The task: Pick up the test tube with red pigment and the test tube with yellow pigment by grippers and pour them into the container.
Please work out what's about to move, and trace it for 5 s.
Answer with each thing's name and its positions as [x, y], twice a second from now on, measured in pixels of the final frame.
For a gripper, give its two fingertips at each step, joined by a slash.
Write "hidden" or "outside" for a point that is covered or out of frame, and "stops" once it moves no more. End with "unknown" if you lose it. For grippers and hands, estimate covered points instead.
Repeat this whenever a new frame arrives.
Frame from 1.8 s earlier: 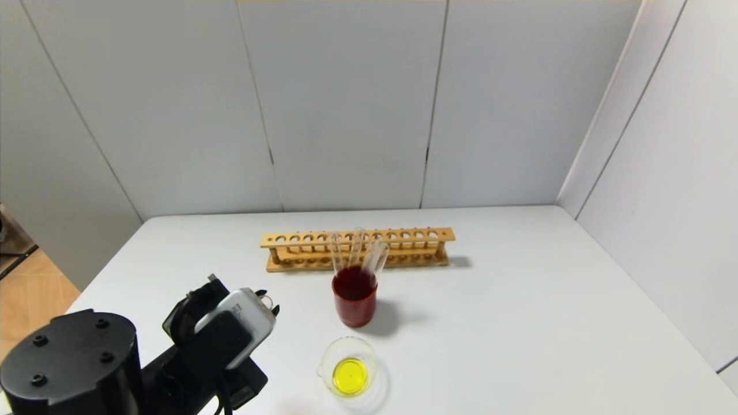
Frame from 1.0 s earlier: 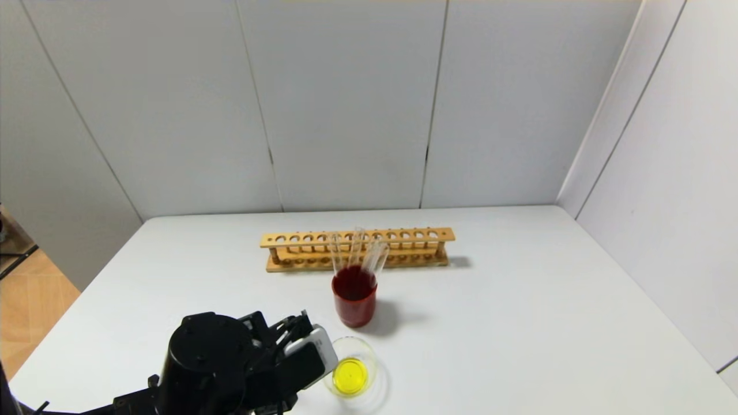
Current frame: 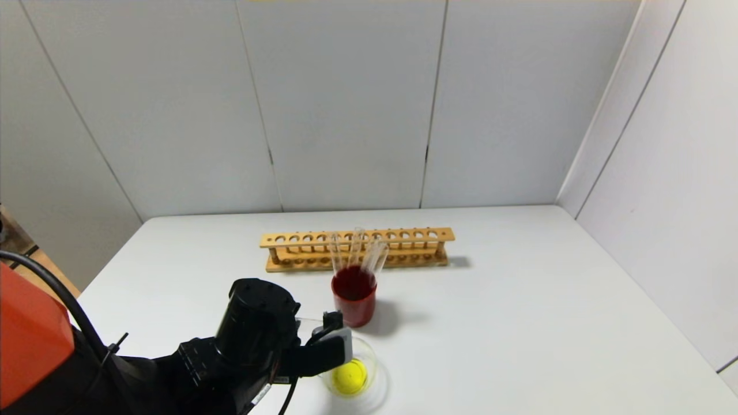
test tube with red pigment: [277, 323] [286, 322] [291, 326] [293, 329] [293, 332] [294, 334] [295, 337] [298, 332] [302, 328] stops
robot's left gripper: [298, 311]/[298, 322] [302, 313]/[302, 323] [306, 316]/[306, 326] [307, 320]/[305, 330] [303, 322]/[301, 332] [302, 325]/[300, 335] [304, 328]/[301, 338] [308, 324]/[304, 334] [311, 320]/[307, 329] stops

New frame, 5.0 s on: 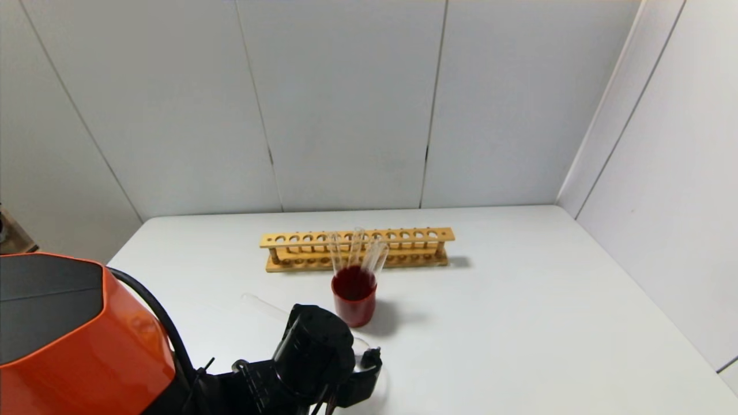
test tube with red pigment: [303, 323] [299, 329] [296, 317] [296, 314] [297, 313] [298, 310] [301, 298] [309, 290] hidden hidden hidden
robot's left gripper: [314, 316]/[311, 326] [309, 321]/[306, 331] [307, 311]/[302, 319] [310, 310]/[304, 318] [308, 311]/[302, 319] [307, 308]/[301, 316] [316, 292]/[312, 301] [332, 272]/[337, 282] [354, 222]/[365, 228] [362, 223]/[372, 227] [351, 243]/[361, 247]

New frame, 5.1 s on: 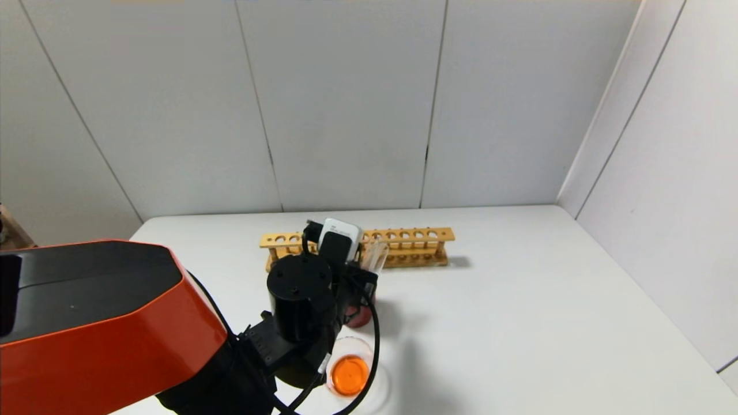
robot's left gripper: [350, 245]/[360, 248] [340, 262]/[350, 264] [334, 268]/[345, 271] [319, 257]/[360, 267] [297, 232]/[357, 251] [157, 192]/[246, 212] outside outside outside outside outside

